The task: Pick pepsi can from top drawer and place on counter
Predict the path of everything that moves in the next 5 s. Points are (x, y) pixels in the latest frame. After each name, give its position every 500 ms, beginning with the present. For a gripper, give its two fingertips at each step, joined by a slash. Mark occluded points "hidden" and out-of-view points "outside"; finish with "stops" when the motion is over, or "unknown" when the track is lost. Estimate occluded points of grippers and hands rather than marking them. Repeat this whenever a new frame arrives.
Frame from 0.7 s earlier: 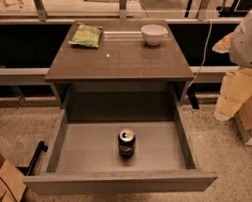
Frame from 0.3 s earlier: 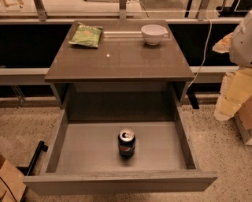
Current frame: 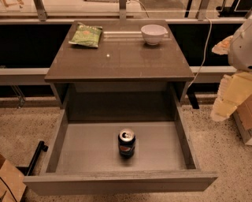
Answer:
robot gripper: (217, 119)/(213, 50) (209, 120)/(208, 56) (202, 125)/(203, 63) (189, 132)/(193, 73) (175, 138)/(181, 83) (161, 145)/(169, 93) (155, 147)/(163, 97) (141, 154)/(150, 108) (132, 159)/(142, 117) (125, 159)/(136, 124) (118, 151)/(128, 128)

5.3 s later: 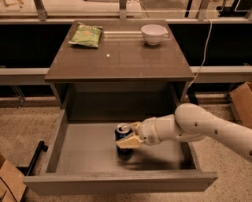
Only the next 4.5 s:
blue pepsi can: (124, 139) (131, 120) (141, 92) (145, 85) (141, 75) (134, 62) (130, 55) (127, 52) (125, 48) (125, 53)
robot gripper: (118, 144)/(128, 126) (125, 124)/(135, 106) (136, 97)/(145, 78) (139, 90)/(150, 70) (135, 78)/(146, 60) (126, 64)/(138, 49) (122, 57)/(134, 44) (120, 53)/(132, 40) (118, 50)/(129, 37) (116, 56)/(134, 33)

